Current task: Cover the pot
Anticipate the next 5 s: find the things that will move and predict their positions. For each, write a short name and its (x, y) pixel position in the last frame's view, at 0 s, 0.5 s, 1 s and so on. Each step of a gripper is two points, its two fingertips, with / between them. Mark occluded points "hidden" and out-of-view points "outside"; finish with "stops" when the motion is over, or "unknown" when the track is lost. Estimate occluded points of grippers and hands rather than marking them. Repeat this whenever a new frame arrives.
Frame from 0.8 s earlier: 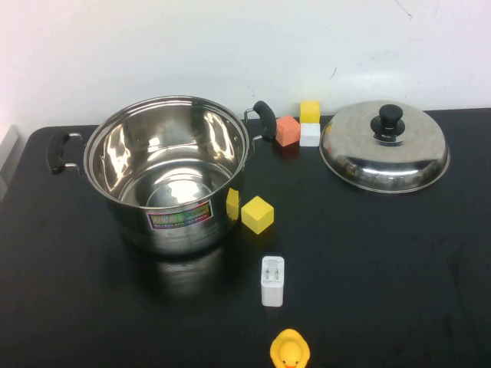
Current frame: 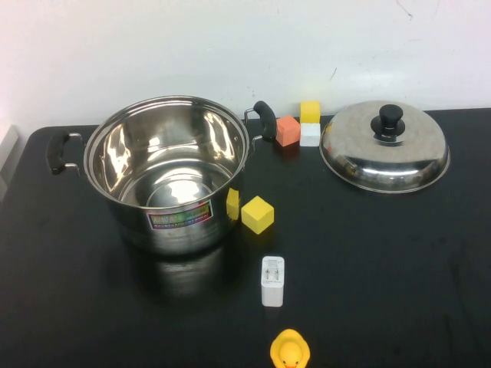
steel lid with black knob: (385, 146) (385, 146) (385, 146) (385, 146) (385, 146) (385, 146) (385, 146) (387, 145) (380, 124) (365, 41) (254, 85)
white cube: (310, 134) (310, 134) (310, 134) (310, 134) (310, 134) (310, 134) (310, 134) (310, 134) (304, 140) stops
robot's right gripper: outside outside outside outside (471, 92)/outside (384, 94)/(420, 80) (379, 96)/(412, 86) (374, 121)/(404, 113) (362, 114)/(388, 102) outside (204, 76)/(220, 42)

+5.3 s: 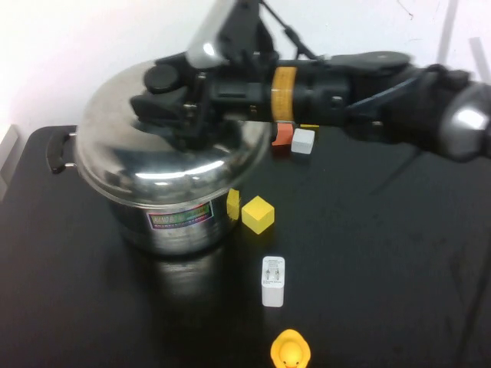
steel lid with black knob: (173, 132) (152, 132) (164, 141) (169, 146) stops
robot's right gripper: (141, 102)/(160, 70) (126, 107)/(147, 84) (133, 116)/(153, 92) (140, 125)/(161, 103) (141, 124)/(162, 102) (177, 66)/(190, 50) outside (399, 12)/(400, 10) outside outside outside

